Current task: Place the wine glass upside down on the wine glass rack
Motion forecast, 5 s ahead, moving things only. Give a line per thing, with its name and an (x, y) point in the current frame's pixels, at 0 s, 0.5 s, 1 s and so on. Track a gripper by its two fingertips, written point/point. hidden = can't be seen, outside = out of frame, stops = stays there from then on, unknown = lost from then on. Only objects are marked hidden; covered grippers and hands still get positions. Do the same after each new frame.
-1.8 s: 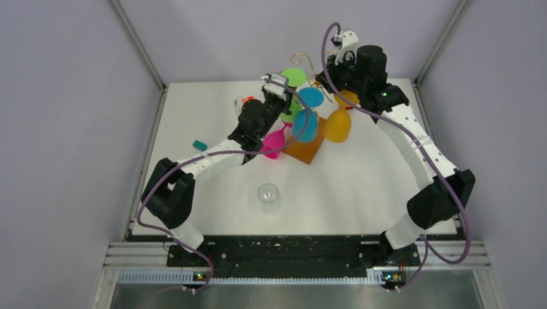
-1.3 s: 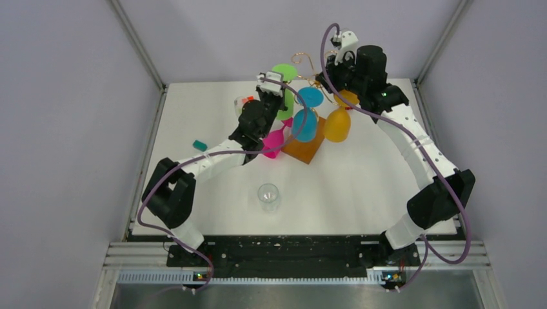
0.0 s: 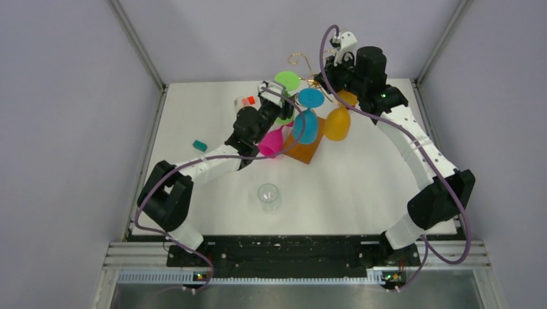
robot's left gripper: (282, 85)/(297, 93) (275, 84)/(299, 98) (274, 91)/(298, 105) (266, 100)/(290, 113) (247, 128)/(271, 132) (243, 144)/(263, 139) (247, 155)/(263, 144) (256, 155)/(269, 144) (265, 146)/(275, 137) (269, 141)/(275, 136) (271, 140)/(274, 138)
robot's right gripper: (317, 77)/(318, 76) (316, 77)/(318, 76) (314, 72)/(322, 68) (318, 71)/(328, 66) (330, 67)/(342, 61) (332, 71)/(344, 65) (332, 73)/(344, 68) (333, 75)/(345, 70) stops

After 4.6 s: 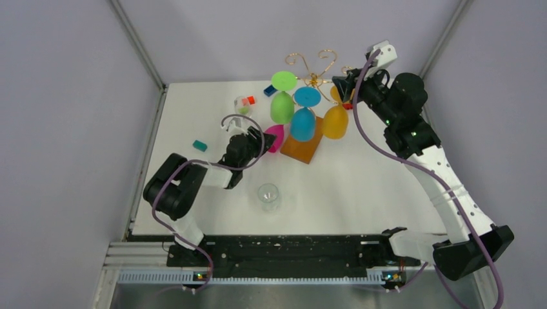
pink wine glass: (277, 136) (275, 134) (272, 132) (267, 134) (261, 137) (254, 138) (250, 136) (247, 132) (232, 125) (216, 111) (224, 119)
robot's left gripper: (269, 140)/(275, 135) (271, 139)/(273, 137) (272, 134)/(272, 134) (268, 137)/(268, 137) (259, 142)/(259, 142) (252, 149)/(252, 149) (251, 149)/(251, 150) (245, 145)/(245, 145) (233, 141)/(233, 141) (221, 131)/(221, 131) (226, 138)/(227, 138)
robot's right gripper: (334, 77)/(347, 71) (334, 77)/(347, 72) (334, 80)/(346, 74) (338, 80)/(351, 75) (340, 78)/(353, 73) (340, 78)/(353, 72) (342, 75)/(355, 70) (345, 75)/(359, 70) (345, 76)/(359, 71) (350, 72)/(366, 69) (349, 78)/(365, 75)

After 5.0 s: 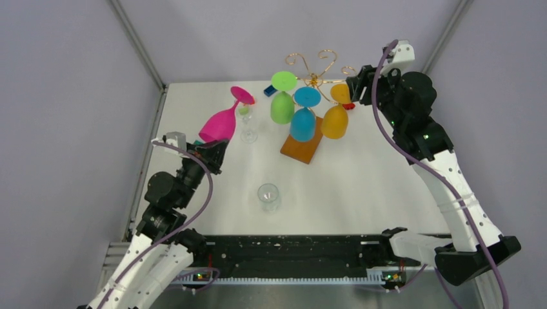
pink wine glass: (224, 119) (232, 131) (235, 138) (228, 128) (233, 141) (238, 158) (239, 164) (239, 165) (239, 165) (244, 167) (246, 167)
robot's left gripper: (227, 138)/(227, 138) (236, 152)/(237, 152) (234, 155)/(234, 155) (227, 147)/(228, 147) (231, 154)/(231, 154) (239, 175)/(239, 175) (238, 179)/(239, 179) (239, 178)/(239, 178) (239, 177)/(239, 177) (239, 181)/(242, 180) (234, 184)/(248, 183)
robot's right gripper: (349, 78)/(365, 75) (347, 82)/(363, 80) (350, 84)/(367, 82) (353, 69)/(371, 68) (341, 62)/(359, 59) (333, 67)/(350, 61) (317, 73)/(328, 67) (312, 79)/(320, 74) (311, 78)/(316, 75) stops

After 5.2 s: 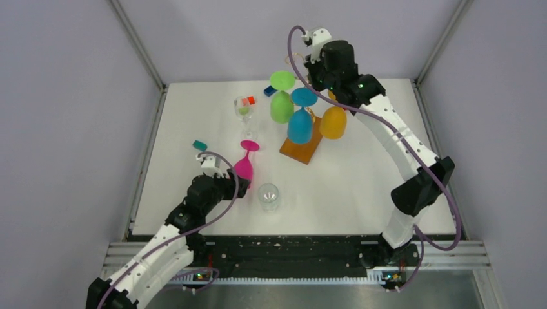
blue wine glass: (302, 118) (292, 119) (283, 113) (288, 119) (293, 125) stops
orange wine glass: (335, 114) (330, 117) (324, 126) (323, 134) (322, 141) stops
gold wire rack with wooden base: (308, 115) (309, 118) (314, 120) (315, 123) stops
robot's left gripper: (234, 181)/(249, 180) (233, 179)/(248, 179) (232, 176)/(248, 176) (231, 172)/(247, 172) (231, 169)/(247, 169) (231, 161)/(247, 162) (231, 156)/(247, 157) (228, 141)/(244, 144) (228, 132)/(243, 135) (234, 129)/(248, 133) (235, 129)/(249, 133)
robot's right gripper: (310, 76)/(312, 76) (309, 77)/(311, 76) (309, 78)/(311, 78) (314, 87)/(316, 86) (314, 93)/(320, 90) (313, 87)/(326, 81) (359, 59)/(379, 57) (388, 78)/(398, 84) (378, 72)/(378, 77) (367, 74)/(367, 79) (356, 78)/(357, 83)

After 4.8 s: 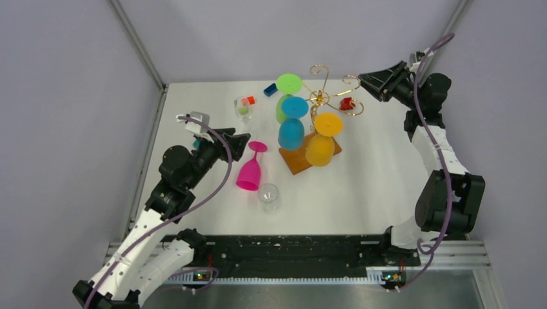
green wine glass: (287, 101) (287, 101) (288, 102) (289, 101) (293, 100) (294, 101) (294, 101) (295, 101) (296, 98) (300, 88) (304, 86)
blue wine glass: (292, 125) (292, 125) (294, 127) (292, 128) (292, 127) (293, 126) (294, 127) (294, 127) (293, 123) (282, 103) (284, 96)
orange wine glass: (323, 140) (323, 140) (325, 142) (322, 143) (319, 146) (321, 146) (321, 148) (321, 149) (316, 146) (302, 135) (288, 124)
robot's left gripper: (235, 129)/(249, 133) (235, 126)/(250, 131) (246, 88)/(263, 93) (296, 79)/(310, 83) (311, 95)/(322, 99) (318, 98)/(331, 104) (320, 97)/(331, 102) (325, 99)/(330, 102) (326, 98)/(327, 98) (323, 90)/(325, 91) (320, 84)/(321, 85)
robot's right gripper: (359, 76)/(359, 81) (354, 78)/(354, 80) (354, 79)/(355, 80) (359, 84)/(359, 84) (365, 89)/(366, 90) (368, 91)/(368, 91) (367, 92)/(368, 93) (368, 93)/(368, 93) (367, 95)/(368, 95) (365, 99)/(365, 100) (357, 100)/(358, 101)

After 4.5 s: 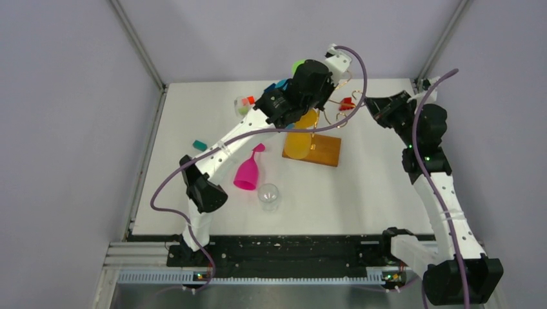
green wine glass: (300, 87) (305, 86) (309, 84) (309, 85) (304, 86) (302, 87) (301, 88) (302, 89) (305, 90) (309, 92) (317, 89)
blue wine glass: (281, 102) (284, 96) (288, 90) (286, 90) (281, 94) (277, 97) (275, 99) (275, 98) (281, 93) (286, 87) (294, 75)
orange wine glass: (301, 134) (287, 124) (274, 114) (269, 113) (270, 120) (272, 125) (275, 128) (276, 128) (277, 120) (277, 111) (277, 92)
gold wire rack with wooden base: (315, 124) (312, 122) (308, 120) (306, 121) (303, 125) (303, 126) (303, 125) (305, 123) (308, 122) (311, 120) (308, 115)
robot's left gripper: (323, 90)/(325, 91) (319, 83)/(321, 84) (318, 77)/(320, 78) (317, 78)/(318, 78) (308, 84)/(309, 85) (304, 87)/(305, 88) (304, 87)/(305, 88) (305, 89)/(306, 90) (314, 85)/(315, 86) (315, 82)/(316, 82) (315, 77)/(316, 78)
robot's right gripper: (365, 100)/(365, 100) (357, 101)/(357, 101) (327, 118)/(327, 118) (320, 126)/(321, 126) (330, 120)/(337, 122) (337, 105)/(343, 113) (332, 106)/(333, 107) (334, 109)/(334, 110) (337, 108)/(337, 109) (330, 109)/(330, 109) (308, 113)/(309, 113)

